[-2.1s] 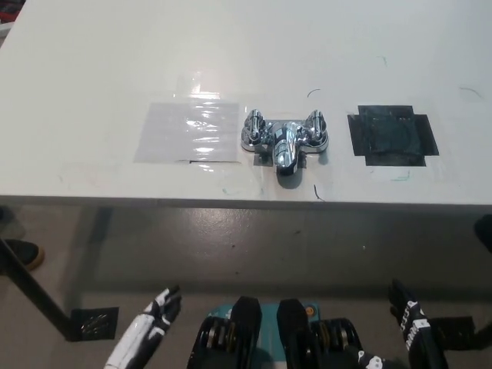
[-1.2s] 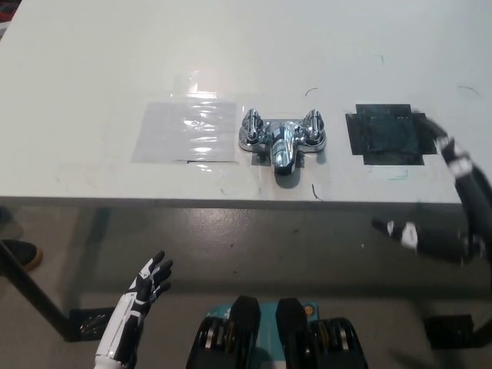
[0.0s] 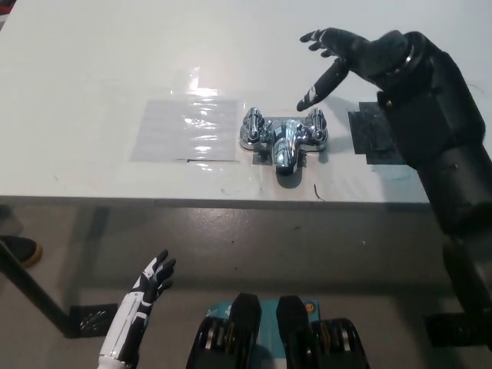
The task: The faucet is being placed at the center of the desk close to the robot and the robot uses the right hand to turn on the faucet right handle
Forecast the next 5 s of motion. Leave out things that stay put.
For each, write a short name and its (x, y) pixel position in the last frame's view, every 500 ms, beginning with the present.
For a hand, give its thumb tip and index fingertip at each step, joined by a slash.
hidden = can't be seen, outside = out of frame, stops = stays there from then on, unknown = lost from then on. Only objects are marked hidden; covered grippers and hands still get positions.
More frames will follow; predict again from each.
chrome faucet lever handle: (316, 124) (316, 124) (316, 124) (316, 124) (316, 124) (316, 124) (316, 124) (316, 124) (318, 123) (321, 123) (327, 120)
left robot hand: (154, 280)/(166, 251) (156, 284)/(166, 254) (159, 284)/(167, 254) (163, 283)/(169, 252) (168, 281)/(170, 251) (169, 276)/(171, 247) (169, 275)/(170, 246) (169, 271)/(170, 242) (168, 267)/(169, 238) (167, 266)/(170, 234) (167, 266)/(170, 232)
right robot hand: (298, 108)/(301, 40) (294, 106)/(301, 45) (303, 121)/(313, 65) (302, 125)/(312, 69) (298, 128)/(304, 72) (299, 128)/(306, 75) (300, 138)/(306, 87) (299, 145)/(307, 96) (300, 144)/(314, 95) (308, 138)/(323, 93) (320, 131)/(336, 89)

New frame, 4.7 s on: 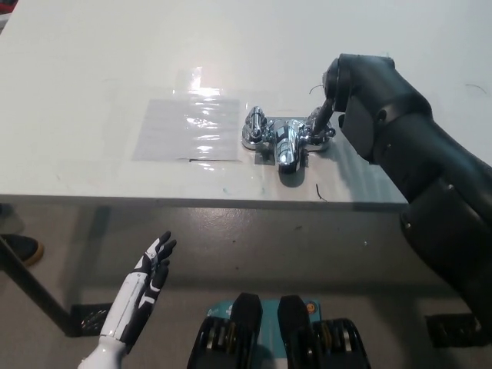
chrome faucet lever handle: (323, 122) (329, 119) (331, 115) stops
left robot hand: (167, 265)/(170, 232) (168, 267)/(170, 232) (168, 268)/(170, 233) (168, 267)/(170, 232) (168, 268)/(170, 233) (168, 268)/(170, 236) (168, 269)/(169, 239) (167, 269)/(169, 239) (169, 253)/(171, 224) (170, 237)/(172, 209) (171, 242)/(173, 213)
right robot hand: (313, 135)/(327, 92) (325, 129)/(343, 86) (326, 125)/(344, 84) (334, 120)/(351, 77) (344, 117)/(350, 65) (353, 148)/(356, 91) (390, 190)/(393, 133) (430, 238)/(434, 163) (440, 301)/(471, 194) (404, 332)/(453, 227) (368, 344)/(410, 255)

